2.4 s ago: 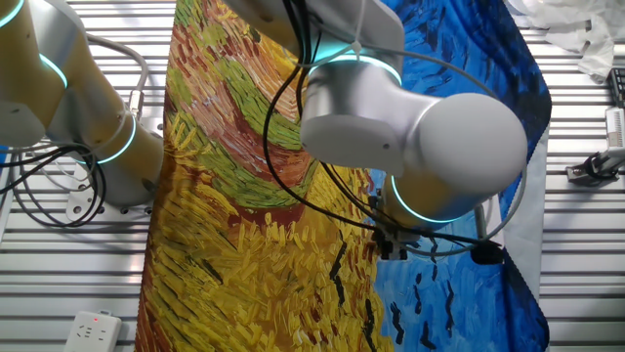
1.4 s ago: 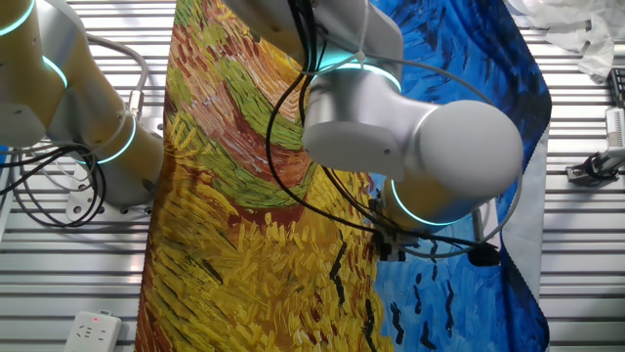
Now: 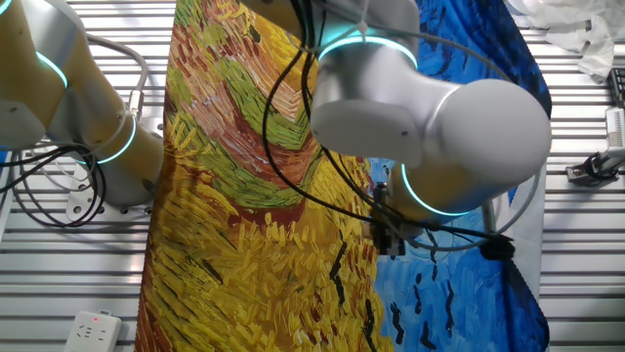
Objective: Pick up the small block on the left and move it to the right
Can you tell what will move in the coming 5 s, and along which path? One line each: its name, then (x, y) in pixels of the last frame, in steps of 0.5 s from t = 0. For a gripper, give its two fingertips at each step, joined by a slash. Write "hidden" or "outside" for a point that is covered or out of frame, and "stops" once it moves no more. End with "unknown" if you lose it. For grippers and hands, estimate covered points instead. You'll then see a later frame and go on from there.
small tan wooden block: (370, 237) (357, 228) (357, 227) (356, 227) (356, 227) (356, 227) (357, 225) (358, 219) (360, 205) (362, 191) (362, 185)
gripper: (376, 226)/(376, 234) (365, 220)/(365, 228) (364, 220)/(364, 228) (364, 220)/(364, 228) (364, 219)/(364, 228) (363, 219)/(364, 228) (363, 224)/(363, 232) (366, 213)/(366, 221) (368, 194)/(367, 202) (368, 179)/(368, 187) (369, 178)/(369, 186)

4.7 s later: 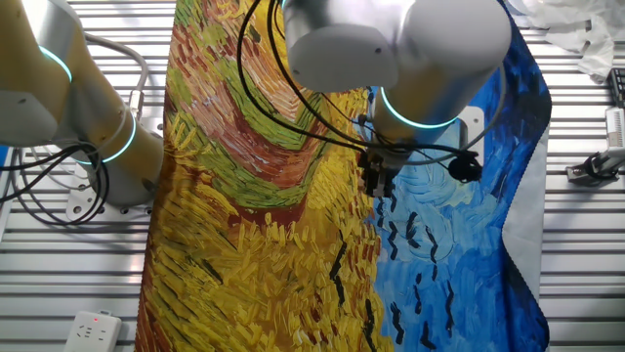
small tan wooden block: (362, 185) (362, 185) (362, 185) (363, 185) (363, 185) (363, 185) (363, 183) (372, 172) (384, 156) (395, 132) (402, 101)
gripper: (369, 178)/(368, 186) (369, 178)/(369, 186) (369, 178)/(369, 186) (368, 178)/(369, 186) (369, 178)/(369, 186) (368, 178)/(369, 186) (367, 177)/(369, 185) (373, 176)/(374, 184) (390, 152)/(391, 160) (401, 124)/(401, 132) (407, 94)/(407, 101)

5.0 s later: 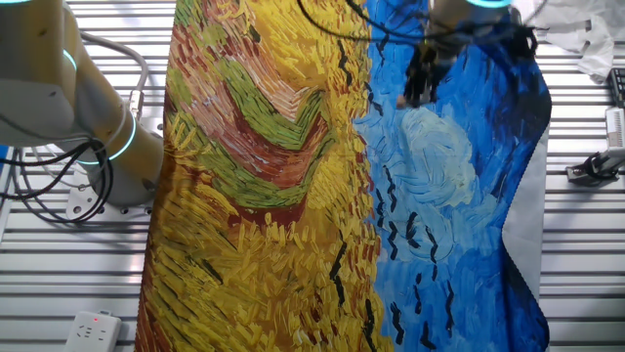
gripper: (408, 93)/(408, 100) (410, 90)/(410, 97) (410, 92)/(410, 99) (410, 93)/(409, 100) (409, 99)/(408, 105) (407, 102)/(407, 109) (406, 103)/(406, 110) stops

